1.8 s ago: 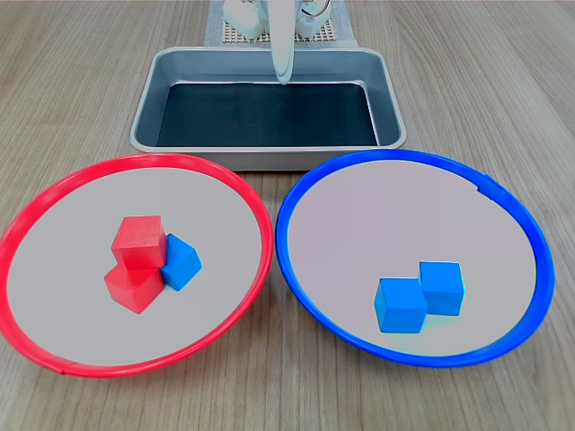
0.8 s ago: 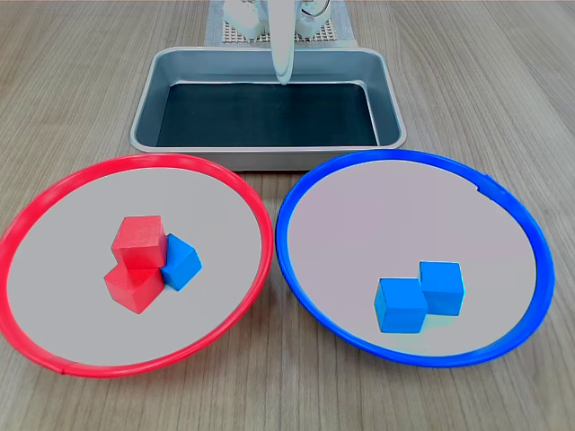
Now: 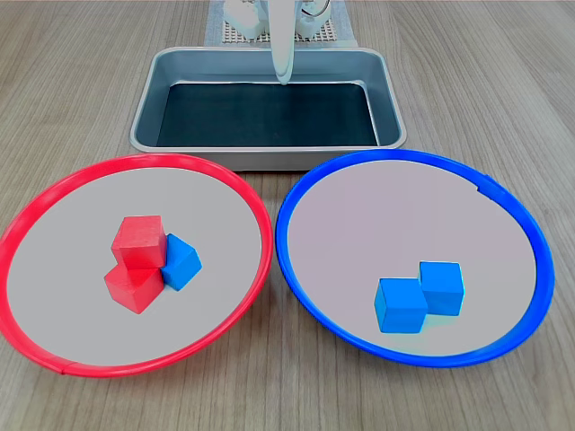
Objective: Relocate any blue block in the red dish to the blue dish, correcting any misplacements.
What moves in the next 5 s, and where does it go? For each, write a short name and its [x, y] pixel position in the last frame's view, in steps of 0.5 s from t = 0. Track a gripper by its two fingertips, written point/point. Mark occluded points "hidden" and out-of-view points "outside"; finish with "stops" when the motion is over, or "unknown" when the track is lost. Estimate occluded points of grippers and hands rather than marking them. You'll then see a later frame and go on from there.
red cube: [134, 283] [134, 283] [134, 283] [134, 283] [134, 283] [134, 283] [134, 283] [130, 285] [116, 295] stops
white robot gripper: [284, 83]/[282, 75] [232, 85]/[232, 78] [179, 88]/[181, 81] [148, 139]/[152, 134] [144, 211]/[156, 210] [186, 238]/[217, 244] [185, 240]/[222, 256] [166, 249]/[202, 261] [147, 273]/[179, 276] [150, 284]/[194, 278] [151, 285]/[196, 276]

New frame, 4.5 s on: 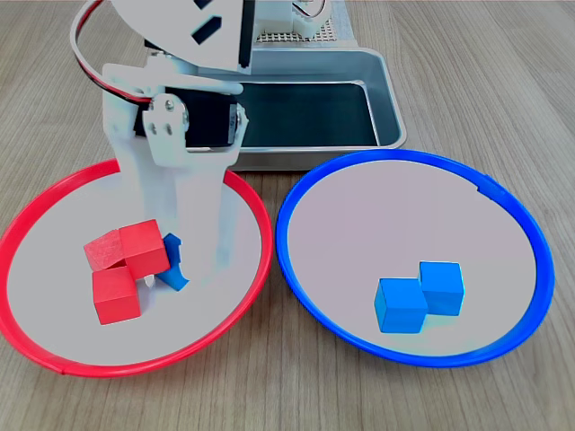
blue cube: [177, 262] [181, 265] [177, 263] [198, 250] [244, 212] [298, 163] [342, 215] [369, 238] [399, 245] stops
red cube: [145, 249] [146, 251] [140, 251] [148, 258] [160, 266] [170, 274] stops
white robot gripper: [150, 284]/[194, 278] [151, 285]/[196, 276] [149, 285]/[185, 275] [174, 259]/[208, 263] [220, 212]/[259, 222] [273, 156]/[319, 168] [320, 213]/[365, 225] [346, 235]/[397, 248] [363, 237]/[437, 251] [341, 142]/[360, 136] [302, 109]/[307, 102]

